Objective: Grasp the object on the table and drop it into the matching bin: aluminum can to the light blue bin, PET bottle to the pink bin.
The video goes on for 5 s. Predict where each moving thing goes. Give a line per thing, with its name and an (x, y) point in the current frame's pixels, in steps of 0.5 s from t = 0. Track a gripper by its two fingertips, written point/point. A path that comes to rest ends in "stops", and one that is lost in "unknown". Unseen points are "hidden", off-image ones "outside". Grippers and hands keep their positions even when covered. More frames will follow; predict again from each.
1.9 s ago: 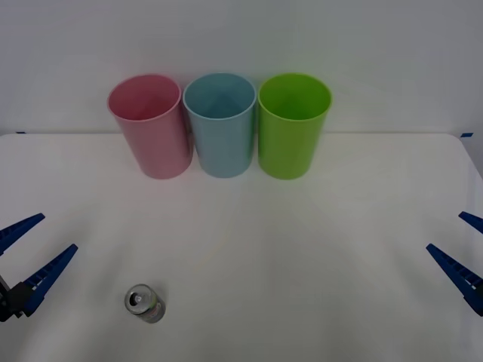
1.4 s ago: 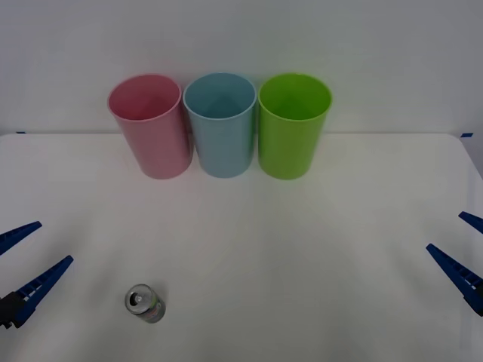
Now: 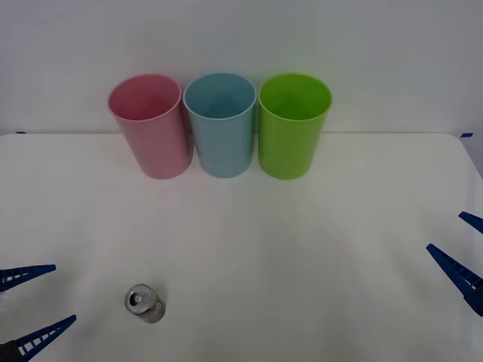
robot's left gripper: (75, 318)/(57, 271) (88, 326)/(73, 276) (97, 339)/(83, 287) (113, 342)/(96, 291) (124, 340)/(104, 291) (137, 335)/(117, 289) (155, 330)/(135, 285) (166, 326)/(144, 283) (173, 324)/(150, 281) (168, 314)/(154, 287) (161, 299)/(159, 297)

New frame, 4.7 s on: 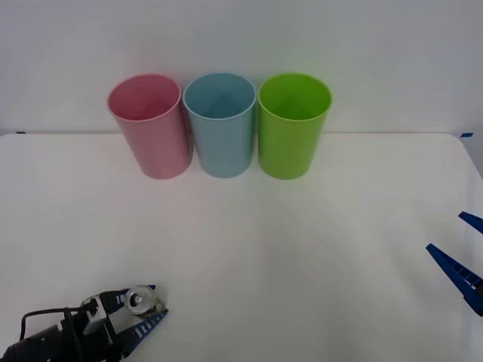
black Pepsi aluminum can: (145, 304) (143, 298) (124, 291) (106, 276) (103, 245) (106, 213) (132, 175) (154, 139) (163, 110) (169, 78) (178, 54)
robot's left gripper: (165, 307)/(157, 292) (157, 297)/(156, 294) (137, 290)/(135, 287) (127, 273)/(125, 271) (122, 243)/(120, 241) (123, 208)/(121, 206) (149, 168)/(147, 166) (175, 135)/(173, 134) (182, 106)/(180, 105) (187, 73)/(185, 73) (193, 50)/(191, 49)

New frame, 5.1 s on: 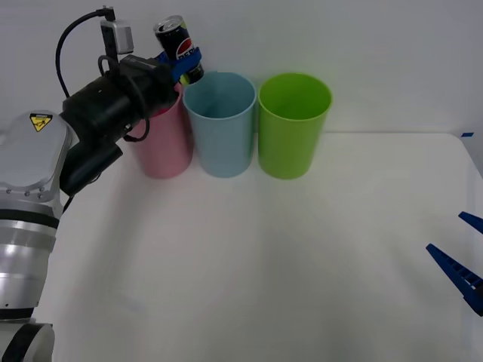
black Pepsi aluminum can: (180, 51) (197, 34) (202, 29) (202, 29) hidden hidden hidden hidden hidden hidden hidden
robot's left gripper: (195, 47)/(192, 47) (212, 32)/(209, 31) (215, 26)/(212, 25) (217, 26)/(210, 25) (232, 29)/(193, 21) (228, 36)/(188, 30) (211, 48)/(175, 42) (195, 70)/(162, 62) (187, 103)/(156, 87) (173, 146)/(145, 118) (149, 197)/(128, 155)

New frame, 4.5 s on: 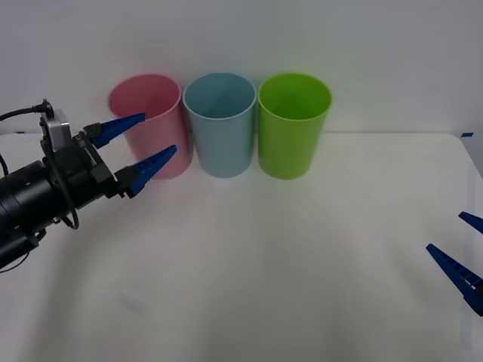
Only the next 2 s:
robot's left gripper: (172, 149)/(145, 120) (146, 200)/(126, 158) (115, 232)/(97, 183) (89, 257)/(71, 210) (78, 262)/(56, 219)

